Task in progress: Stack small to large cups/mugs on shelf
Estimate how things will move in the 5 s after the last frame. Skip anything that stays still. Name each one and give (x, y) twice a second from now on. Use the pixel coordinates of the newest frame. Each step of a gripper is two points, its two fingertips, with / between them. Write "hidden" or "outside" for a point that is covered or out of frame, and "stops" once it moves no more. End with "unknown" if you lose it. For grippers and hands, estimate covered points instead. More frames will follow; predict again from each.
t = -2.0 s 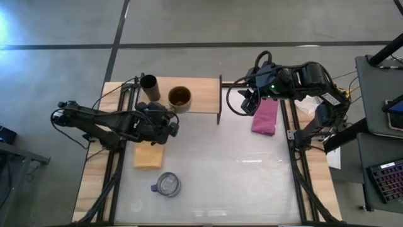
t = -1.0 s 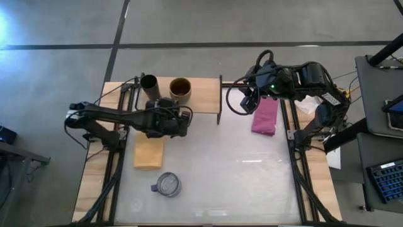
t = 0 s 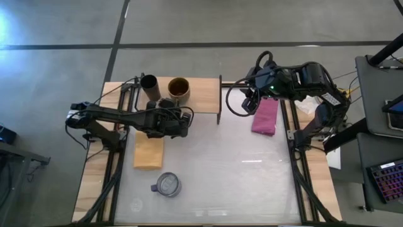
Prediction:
robot's left gripper: (174, 102)/(178, 103) (175, 104)/(179, 106) (171, 106)/(175, 108) (166, 112)/(169, 114) (163, 114)/(166, 117) (160, 113)/(164, 116) (161, 133)/(164, 137) (152, 153)/(154, 157) (144, 174)/(146, 179) (149, 187)/(152, 194) (150, 183)/(153, 191)
robot's right gripper: (241, 89)/(245, 83) (227, 92)/(229, 89) (216, 87)/(216, 87) (198, 89)/(198, 89) (190, 93)/(190, 93) (189, 93)/(189, 93) (202, 104)/(203, 103) (209, 111)/(211, 106) (220, 107)/(223, 101) (223, 109)/(225, 103) (222, 112)/(225, 106)

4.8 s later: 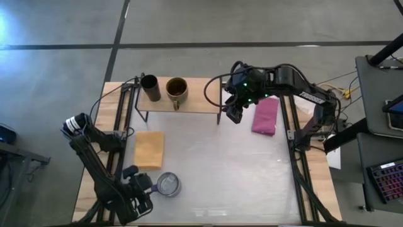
purple lidded mug: (168, 185) (168, 185) (170, 183) (170, 181) (168, 177) (167, 151) (180, 133) (199, 112) (205, 97) stops
robot's left gripper: (149, 184)/(152, 192) (152, 184)/(155, 192) (158, 182)/(159, 188) (157, 185)/(158, 188) (155, 181)/(156, 185) (148, 152)/(149, 155) (170, 144)/(172, 146) (192, 120)/(194, 122) (195, 104)/(198, 105) stops
robot's right gripper: (223, 110)/(225, 104) (223, 113)/(225, 107) (223, 113)/(225, 107) (223, 112)/(226, 106) (225, 113)/(228, 107) (240, 105)/(245, 99) (255, 104)/(260, 99) (248, 107)/(252, 103) (243, 103)/(246, 101) (239, 96)/(239, 96) (234, 98)/(234, 98)

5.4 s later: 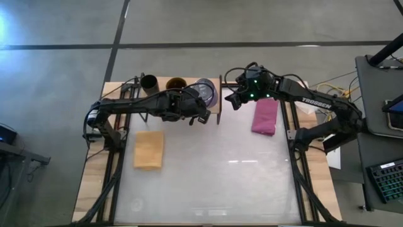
robot's left gripper: (195, 102)/(198, 104) (194, 101)/(197, 103) (195, 102)/(198, 104) (196, 105)/(199, 106) (197, 106)/(200, 107) (197, 105)/(200, 107) (198, 104)/(202, 106) (201, 101)/(205, 103) (201, 97)/(205, 100) stops
robot's right gripper: (225, 98)/(225, 98) (221, 97)/(221, 97) (221, 97)/(221, 97) (222, 98)/(222, 98) (221, 98)/(221, 98) (221, 99)/(221, 99) (221, 99)/(221, 99) (223, 102)/(223, 102) (222, 105)/(222, 105) (217, 107)/(217, 107) (215, 109)/(215, 109)

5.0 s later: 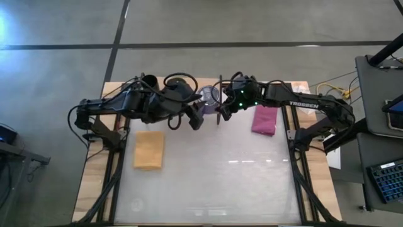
purple lidded mug: (208, 100) (207, 98) (205, 96) (203, 94) stops
robot's left gripper: (201, 95)/(204, 99) (201, 95)/(204, 100) (200, 96)/(204, 100) (200, 97)/(203, 102) (200, 101)/(203, 105) (206, 113)/(207, 119) (198, 120)/(196, 126) (172, 127)/(170, 132) (165, 130)/(164, 134) stops
robot's right gripper: (215, 109)/(215, 109) (211, 106)/(211, 106) (212, 99)/(212, 99) (214, 94)/(214, 94) (217, 94)/(217, 94) (237, 82)/(237, 82) (247, 112)/(247, 112) (262, 117)/(262, 117) (275, 122)/(275, 122) (276, 127)/(276, 127) (266, 131)/(266, 131)

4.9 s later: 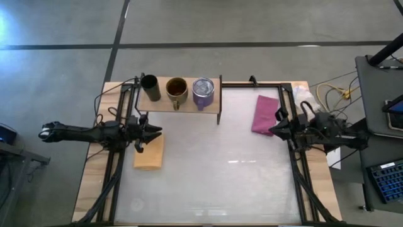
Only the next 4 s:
robot's right gripper: (269, 130)/(269, 130) (260, 127)/(260, 127) (256, 134)/(256, 133) stops

